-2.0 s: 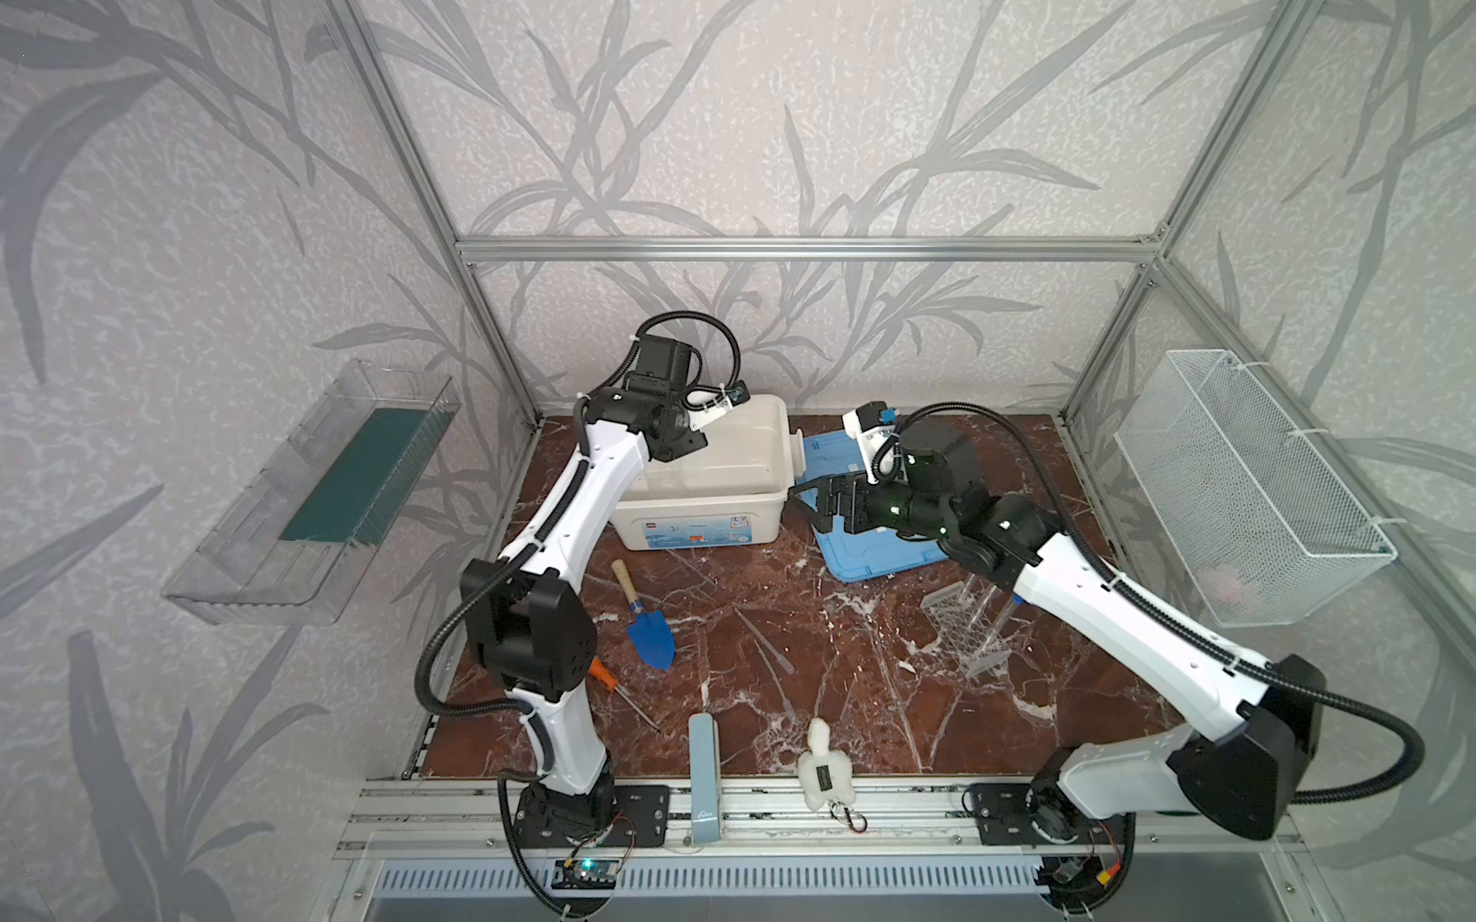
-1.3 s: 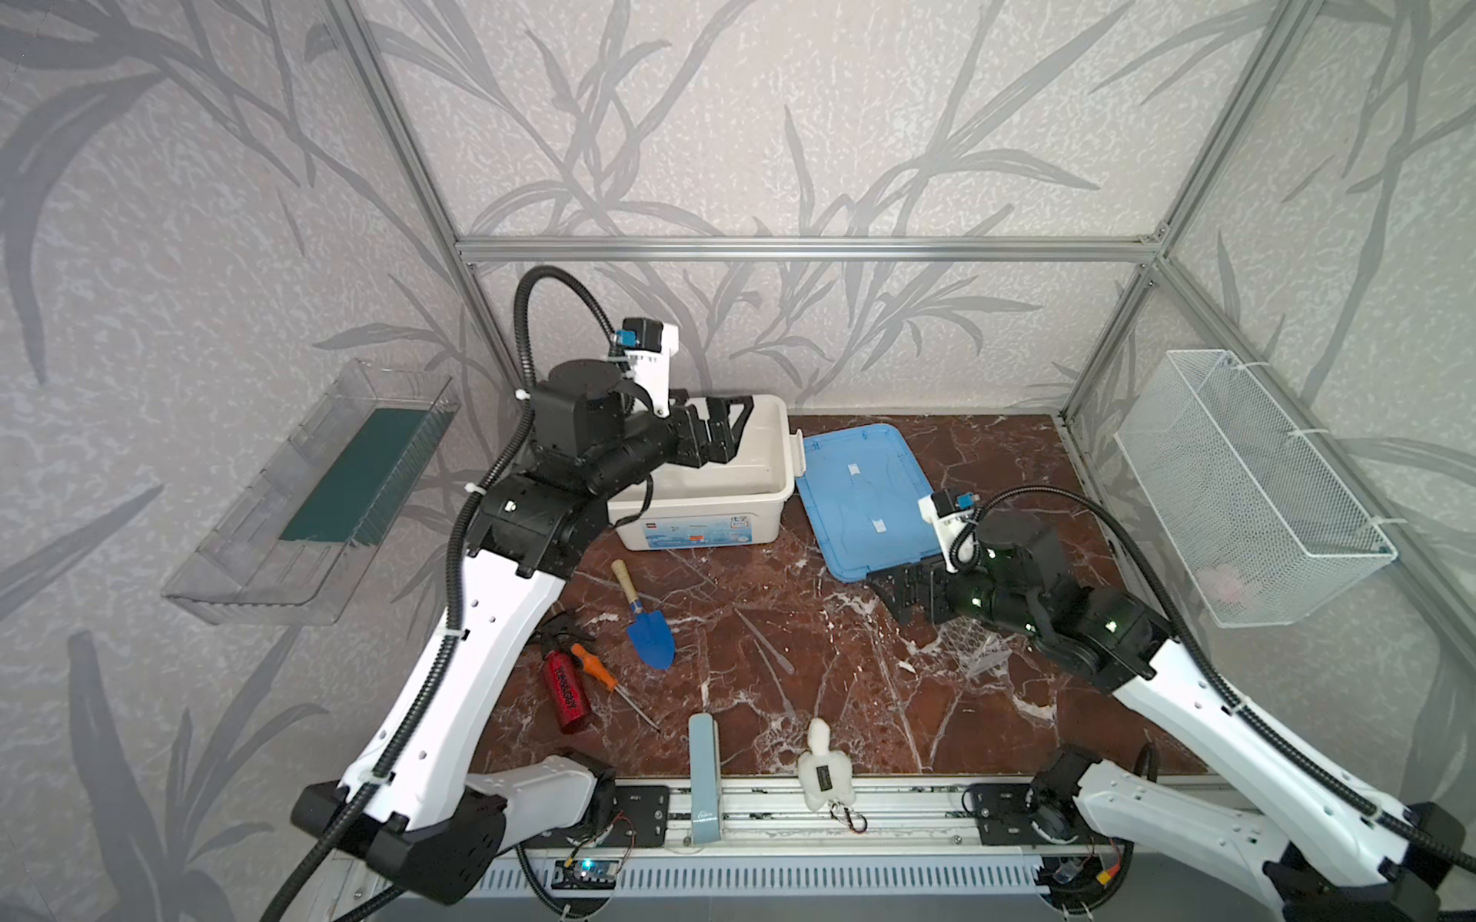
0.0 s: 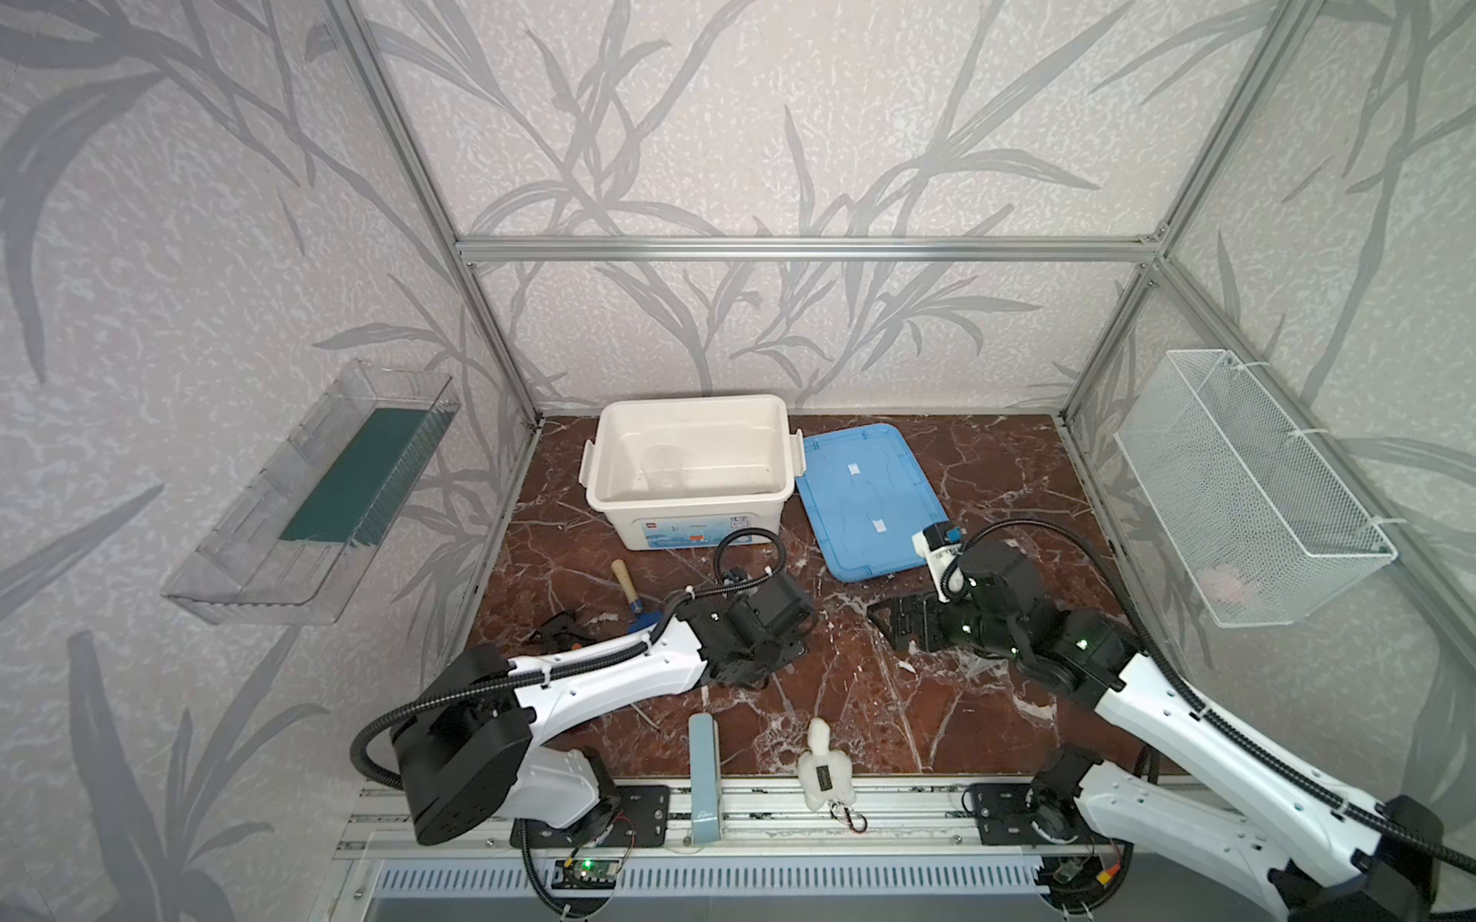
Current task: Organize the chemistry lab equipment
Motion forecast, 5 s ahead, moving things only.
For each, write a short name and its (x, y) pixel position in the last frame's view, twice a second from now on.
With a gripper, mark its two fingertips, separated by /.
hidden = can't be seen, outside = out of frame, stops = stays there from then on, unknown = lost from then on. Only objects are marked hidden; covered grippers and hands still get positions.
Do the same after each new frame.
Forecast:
robot's left gripper: (767, 655)/(797, 638) (769, 655)/(791, 637) (771, 660)/(790, 645) (774, 662)/(784, 654) (780, 656)/(781, 655) (773, 627)/(774, 626) (757, 498)/(758, 497) (745, 453)/(746, 453) (761, 469)/(762, 468) (769, 489)/(769, 489) (764, 503)/(773, 500)
robot's right gripper: (868, 612)/(918, 600) (867, 614)/(917, 602) (869, 614)/(921, 603) (871, 614)/(923, 602) (871, 612)/(923, 601) (870, 611)/(922, 599) (807, 517)/(843, 499) (764, 461)/(808, 456) stops

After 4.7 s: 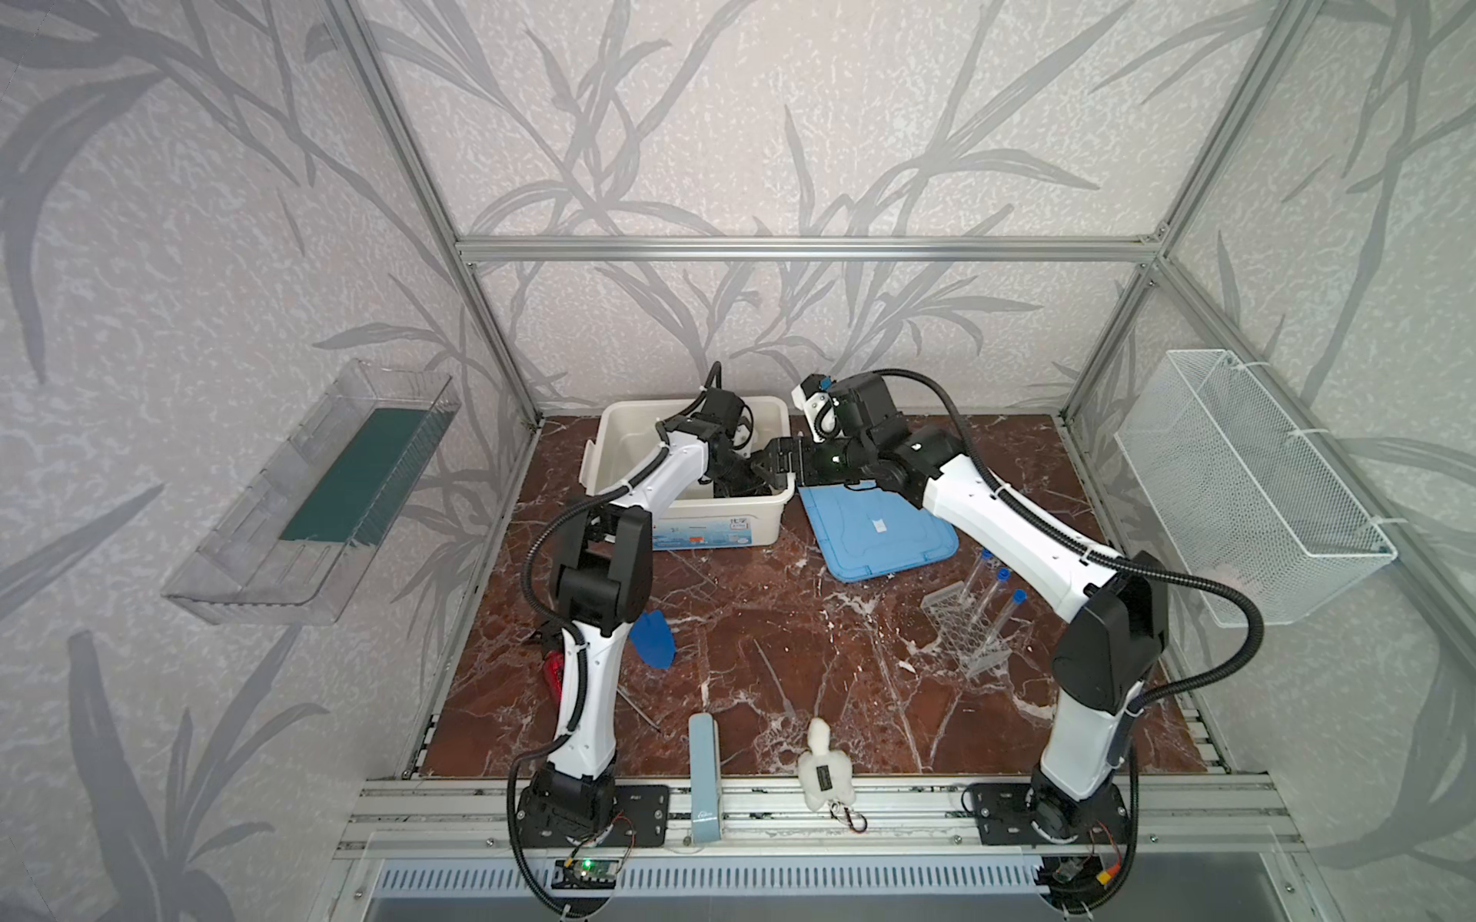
robot's left gripper: (771, 494)/(771, 494) (759, 505)/(775, 500) (728, 470)/(775, 459) (711, 501)/(760, 482) (740, 640)/(792, 626) (750, 685)/(785, 663) (764, 706)/(790, 688) (776, 710)/(786, 703) (778, 691)/(779, 690) (753, 549)/(753, 548) (754, 448)/(755, 448)
robot's right gripper: (754, 464)/(802, 461) (754, 471)/(802, 468) (765, 469)/(815, 465) (828, 553)/(873, 531) (850, 628)/(897, 604) (854, 621)/(900, 599) (851, 616)/(899, 595) (850, 613)/(899, 595) (850, 610)/(899, 593) (823, 560)/(863, 542) (782, 460)/(826, 458)

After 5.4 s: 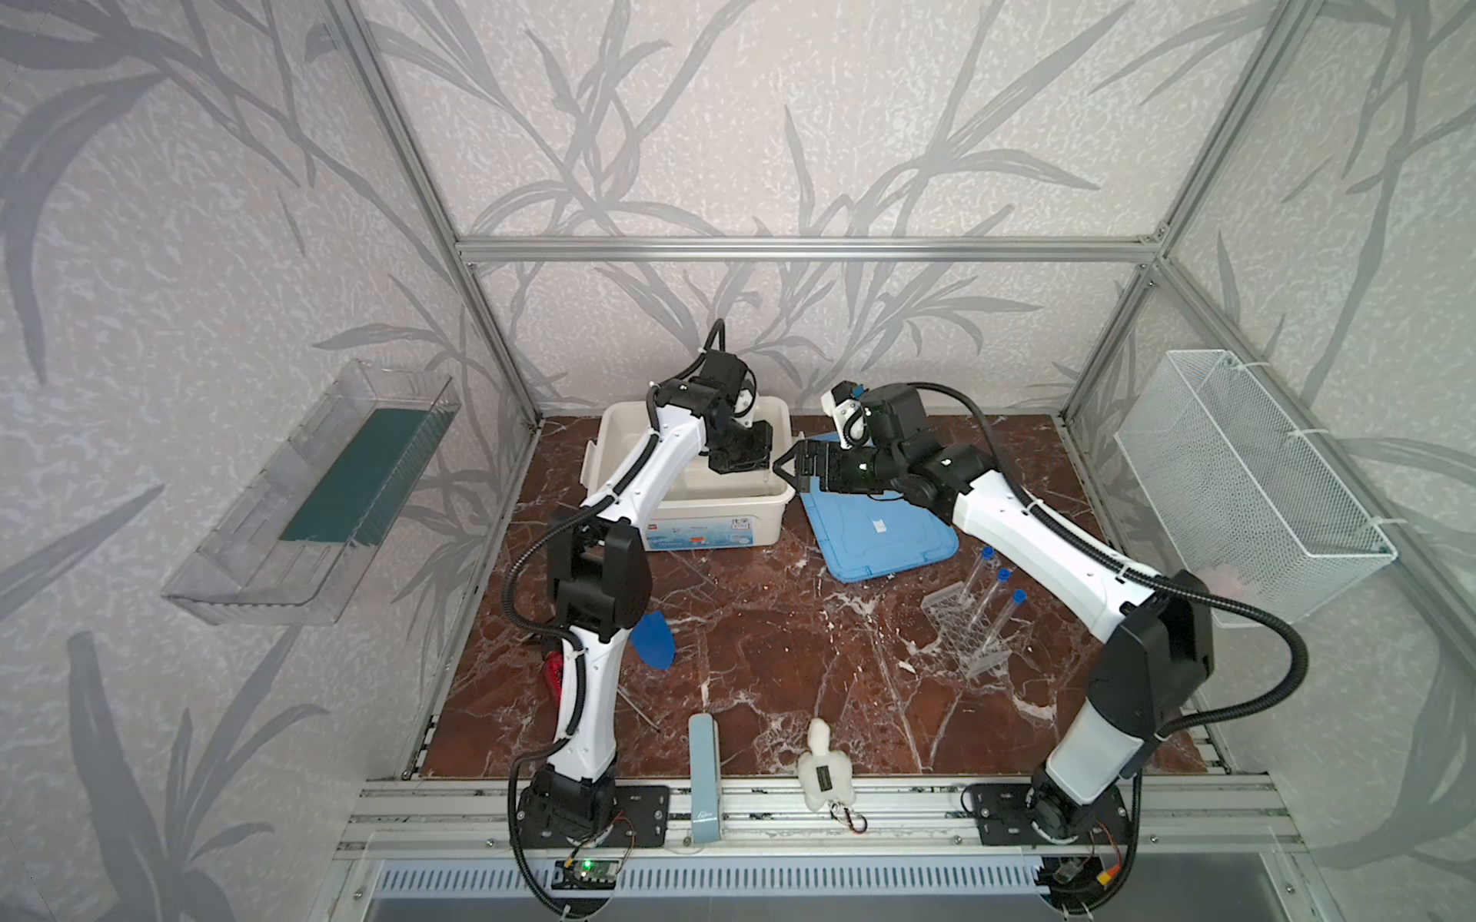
blue plastic lid: (874, 500) (874, 500) (874, 500) (874, 500) (874, 500) (874, 500) (874, 500) (874, 500) (879, 490) (887, 474) (908, 454)
robot's left gripper: (769, 464)/(770, 464) (776, 484)/(777, 483) (765, 496)/(779, 492) (735, 488)/(777, 476) (722, 457)/(771, 442) (776, 554)/(817, 537) (797, 582)/(835, 561) (810, 579)/(845, 555) (808, 583)/(843, 558) (793, 574)/(831, 554) (788, 538)/(829, 534)
robot's right gripper: (774, 466)/(820, 469) (759, 456)/(805, 459) (763, 458)/(809, 462) (788, 454)/(834, 455) (880, 437)/(929, 437) (917, 486)/(967, 488) (929, 498)/(953, 496) (930, 504)/(943, 503) (931, 502)/(933, 502) (955, 475)/(957, 475) (987, 467)/(990, 467)

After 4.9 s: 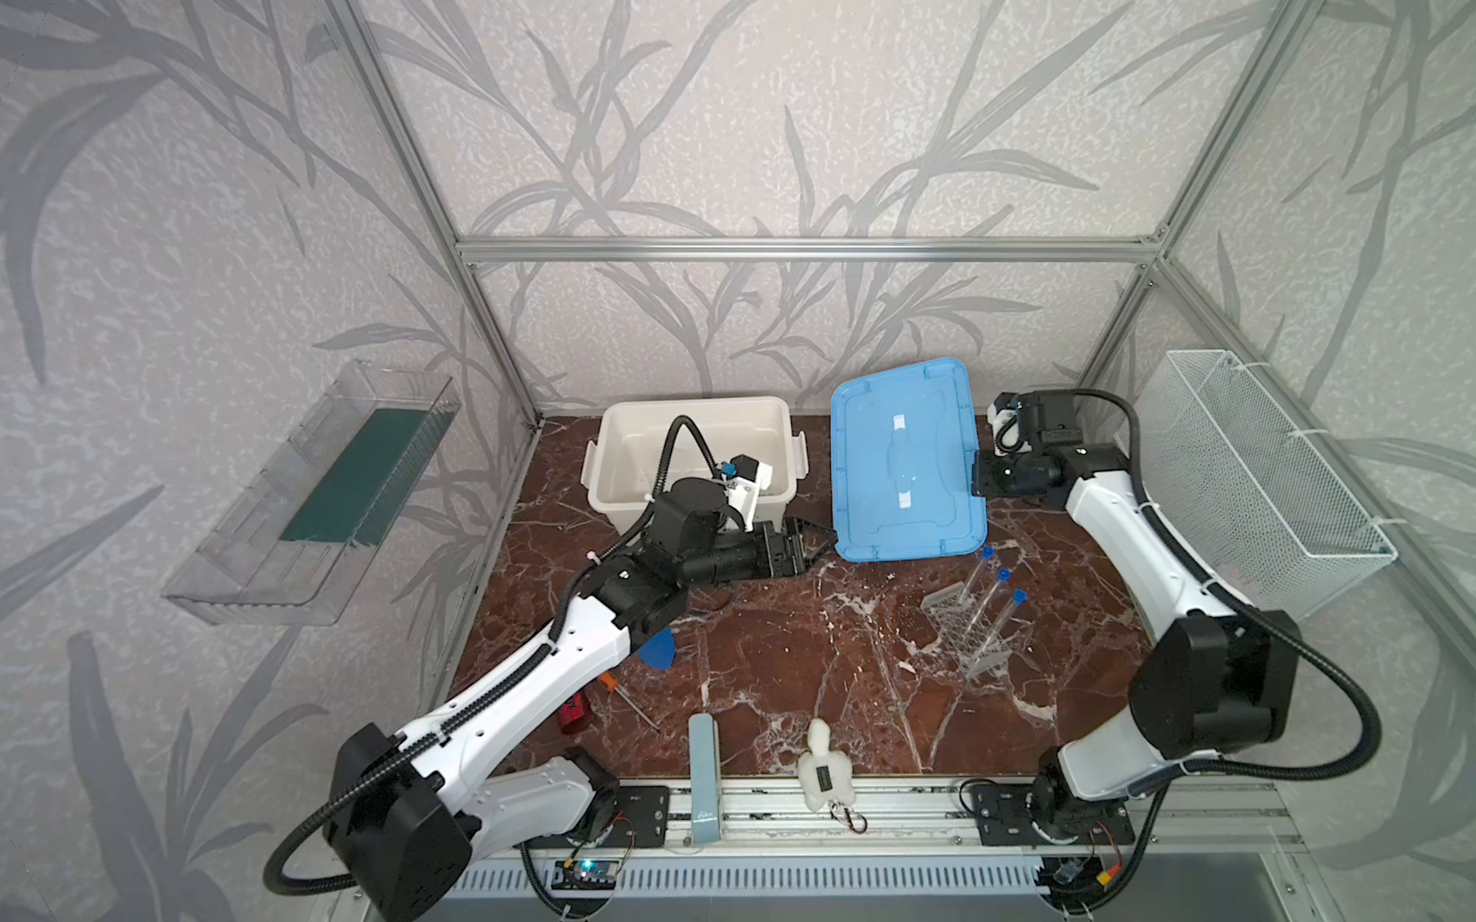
blue plastic lid: (906, 461) (912, 428) (904, 433) (888, 442) (875, 455) (869, 479) (869, 505) (871, 524) (864, 532) (851, 557) (836, 588)
robot's left gripper: (792, 541)/(833, 535) (791, 518)/(830, 522) (803, 499)/(835, 507) (810, 504)/(817, 505) (802, 509)/(810, 515) (804, 534)/(810, 541) (802, 544)/(807, 551) (801, 563)/(806, 570) (808, 581)/(815, 591) (824, 596)/(839, 621) (783, 576)/(815, 597)
robot's right gripper: (978, 474)/(981, 475) (997, 449)/(1000, 450) (990, 478)/(992, 479) (965, 489)/(968, 490) (958, 446)/(998, 470) (991, 413)/(1021, 445) (961, 447)/(990, 483) (948, 462)/(968, 492) (938, 477)/(949, 494) (936, 480)/(945, 494) (900, 485)/(930, 500)

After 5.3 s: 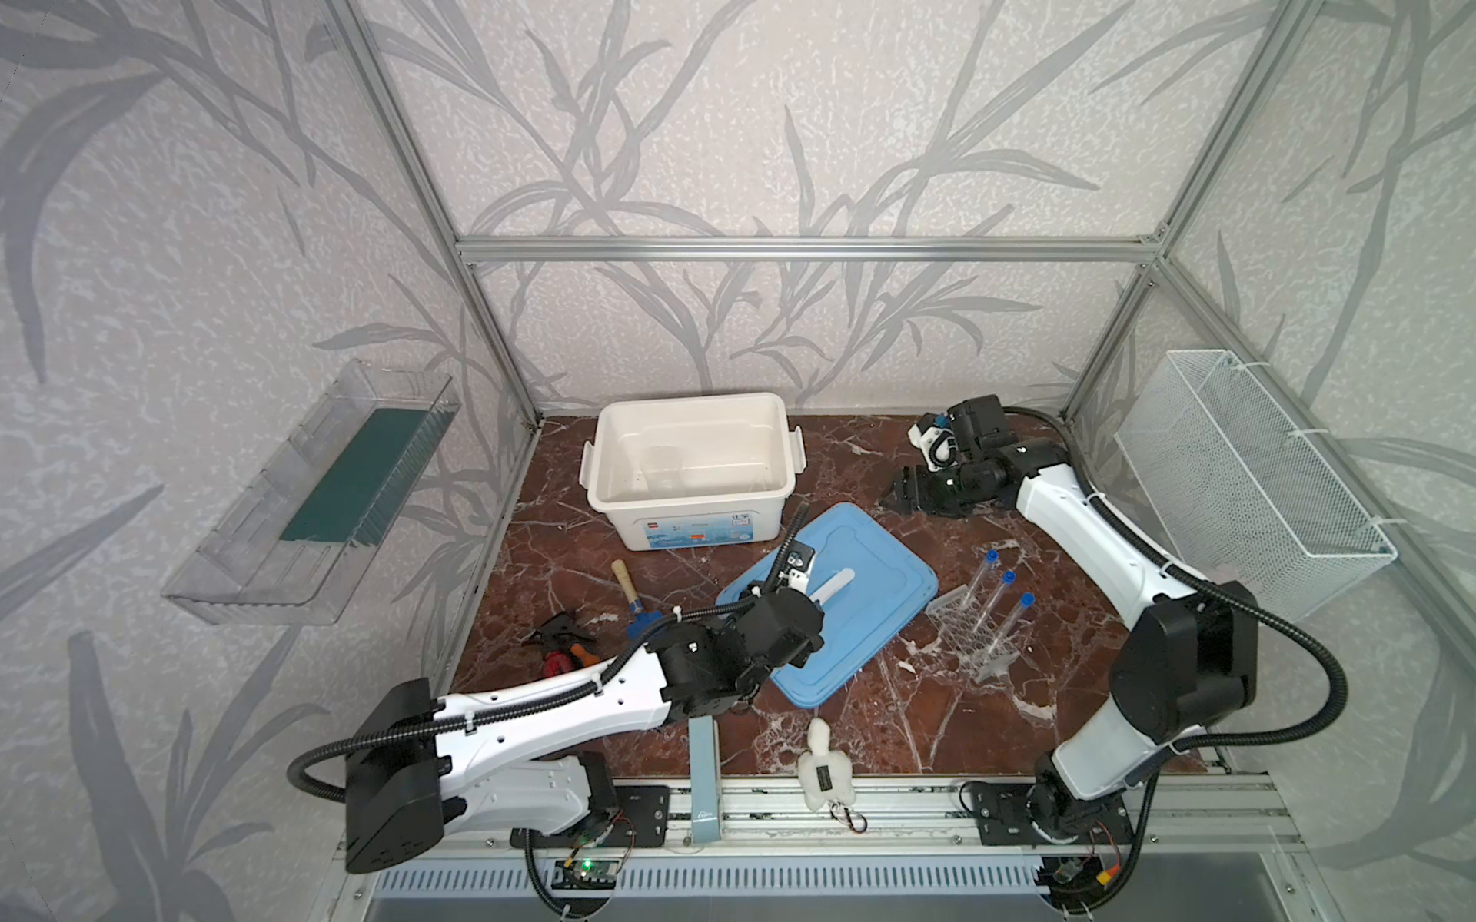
robot's left gripper: (779, 586)/(814, 602) (770, 594)/(805, 610) (784, 585)/(816, 601) (808, 574)/(834, 591) (810, 566)/(835, 579) (812, 584)/(831, 596) (818, 578)/(836, 591) (820, 579)/(838, 594) (821, 584)/(837, 598) stops
robot's right gripper: (881, 500)/(916, 504) (847, 524)/(882, 516) (846, 540)/(877, 519) (885, 548)/(918, 524) (856, 541)/(888, 516) (873, 570)/(905, 544) (883, 570)/(918, 547) (884, 573)/(920, 552) stops

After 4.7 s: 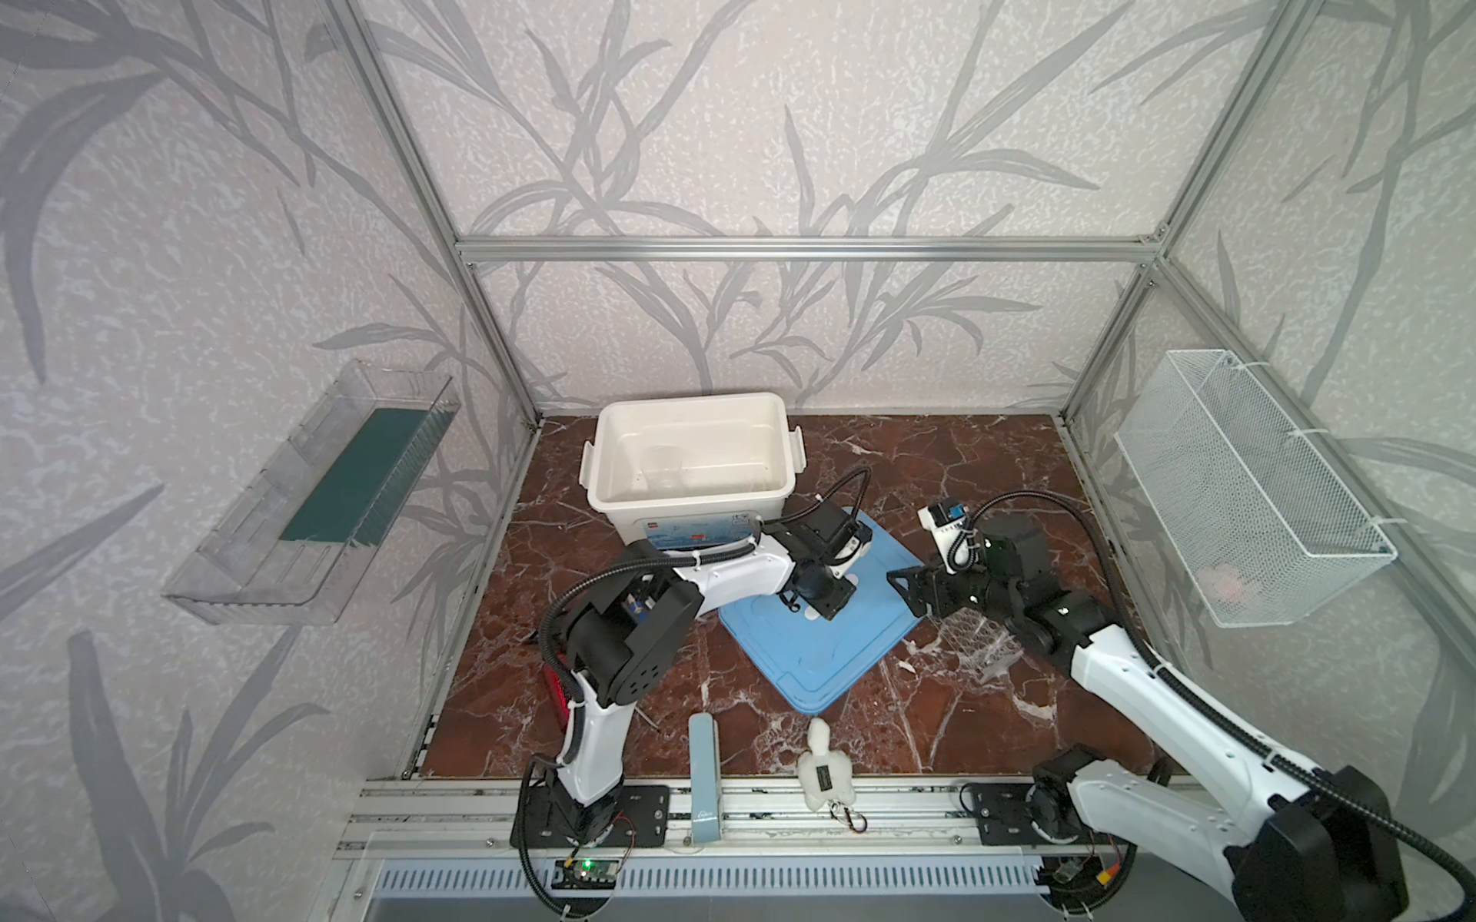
blue plastic lid: (828, 609) (828, 609) (828, 610) (826, 609) (836, 592) (848, 575) (833, 522) (775, 489) (712, 460) (701, 462) (697, 467)
robot's left gripper: (825, 588)/(845, 605) (828, 589)/(841, 603) (832, 591)/(840, 599) (829, 586)/(837, 593) (838, 569)/(846, 576) (857, 557)/(866, 566) (839, 498)/(848, 508) (731, 439)/(739, 448) (710, 432)/(717, 440) stops
robot's right gripper: (889, 577)/(927, 558) (891, 576)/(930, 557) (893, 574)/(932, 555) (898, 569)/(939, 551) (945, 539)/(989, 531) (954, 533)/(999, 523) (967, 504)/(1013, 492) (893, 444)/(931, 434) (813, 413)/(851, 413) (773, 421)/(814, 417) (773, 437)/(812, 432)

